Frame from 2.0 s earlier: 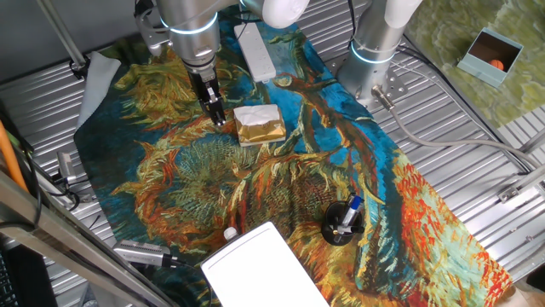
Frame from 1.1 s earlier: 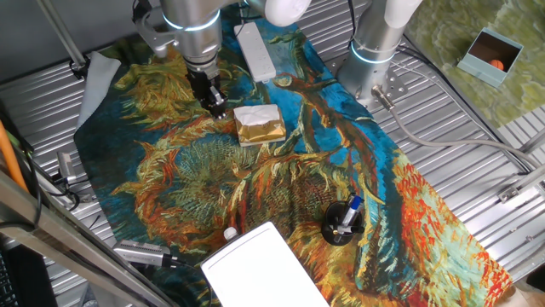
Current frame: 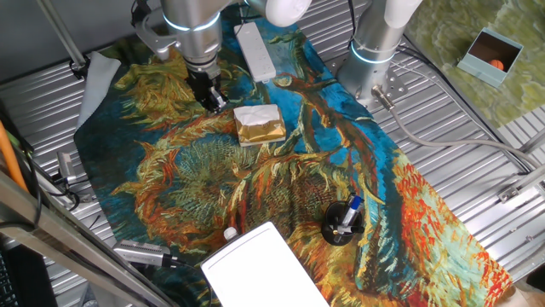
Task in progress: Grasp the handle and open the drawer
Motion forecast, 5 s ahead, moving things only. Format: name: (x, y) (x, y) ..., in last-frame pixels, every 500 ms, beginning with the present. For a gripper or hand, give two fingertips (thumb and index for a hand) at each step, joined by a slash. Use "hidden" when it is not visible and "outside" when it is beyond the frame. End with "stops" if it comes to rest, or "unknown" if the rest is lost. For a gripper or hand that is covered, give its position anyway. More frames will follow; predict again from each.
gripper: (211, 113)/(211, 113) (211, 113)/(211, 113) (211, 112)/(211, 112) (204, 114)/(204, 114) (187, 123)/(187, 123) (180, 133)/(180, 133) (185, 141)/(185, 141) (189, 145)/(189, 145) (195, 150)/(195, 150) stops

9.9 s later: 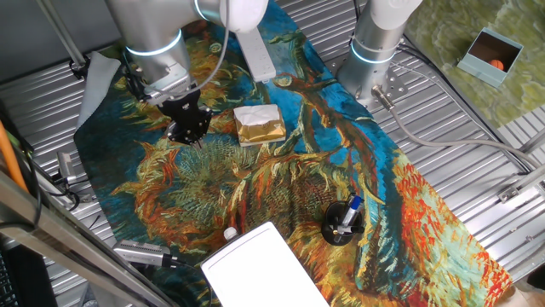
gripper: (199, 146)/(199, 146) (199, 146)/(199, 146) (199, 148)/(199, 148) (197, 165)/(197, 165) (201, 178)/(197, 181) (210, 185)/(200, 193) (221, 195)/(208, 204) (226, 204)/(213, 214) (229, 210)/(216, 219) (231, 213)/(218, 222) (232, 215)/(219, 224)

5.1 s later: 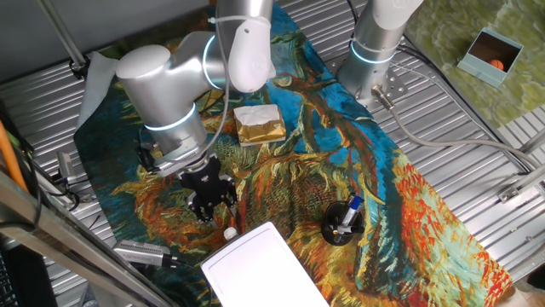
gripper: (232, 216)/(219, 224) (235, 221)/(221, 229) (237, 224)/(223, 232) (238, 225)/(224, 234) (237, 225)/(223, 233) (235, 227)/(224, 233) (234, 228)/(227, 232) (234, 227)/(228, 232) (234, 227)/(228, 232) (234, 228)/(227, 232) (234, 227)/(223, 234)

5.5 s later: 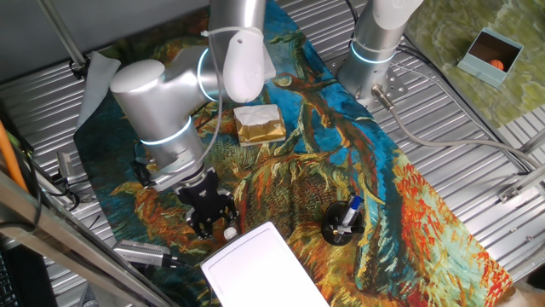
black C-clamp: hidden hidden hidden hidden hidden hidden hidden hidden (533, 34) (529, 40) (525, 45)
gripper: (232, 231)/(219, 240) (233, 235)/(219, 245) (233, 235)/(219, 245) (236, 232)/(216, 247) (237, 232)/(217, 246) (241, 229)/(221, 242) (244, 232)/(224, 246) (246, 232)/(226, 245) (248, 234)/(228, 247) stops

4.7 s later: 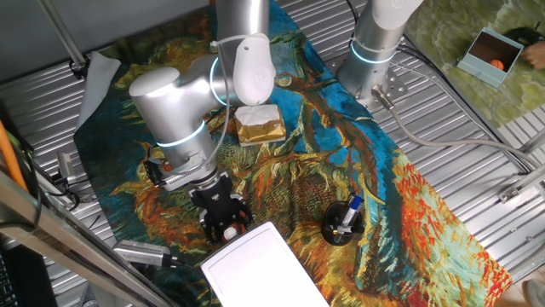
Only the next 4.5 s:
light blue open box: (490, 57) (490, 57) (498, 62) (515, 77) (530, 87) hidden hidden hidden hidden hidden
small orange ball: (496, 66) (496, 66) (501, 68) (514, 80) hidden hidden hidden hidden hidden hidden
human hand: (524, 64)/(529, 50) (531, 65)/(522, 58) (530, 72)/(523, 64) (536, 83)/(531, 74) outside outside outside outside outside outside

